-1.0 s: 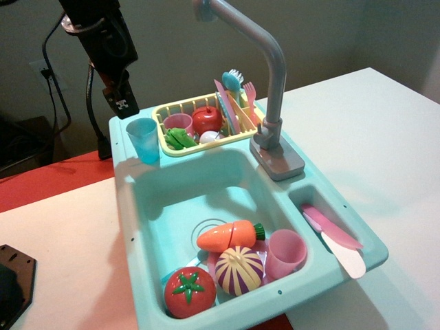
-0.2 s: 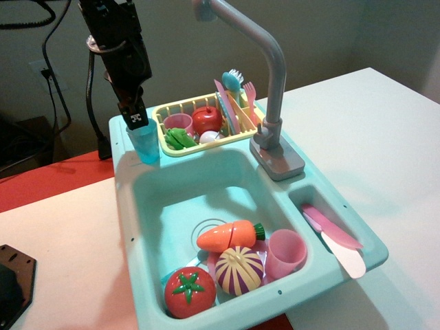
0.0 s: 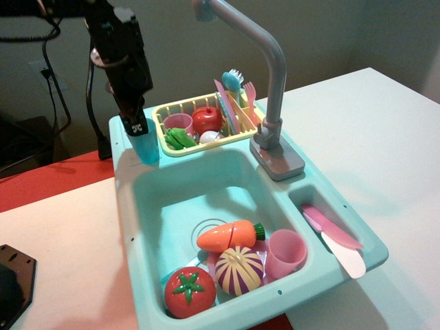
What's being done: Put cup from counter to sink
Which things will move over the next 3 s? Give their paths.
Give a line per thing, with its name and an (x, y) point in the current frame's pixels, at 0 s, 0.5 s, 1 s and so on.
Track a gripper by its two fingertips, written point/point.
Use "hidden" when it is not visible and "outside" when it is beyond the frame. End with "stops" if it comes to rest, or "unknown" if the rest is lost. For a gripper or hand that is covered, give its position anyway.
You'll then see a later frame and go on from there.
blue plastic cup: (144, 140) (136, 141) (137, 138) (175, 155) (197, 191) (187, 203) (178, 206)
black robot gripper: (138, 135)/(135, 123) (136, 143)/(134, 133) (139, 142)/(137, 133) (175, 163)/(173, 154) (197, 206)/(196, 196) (187, 212)/(185, 201) (175, 208)/(173, 194)

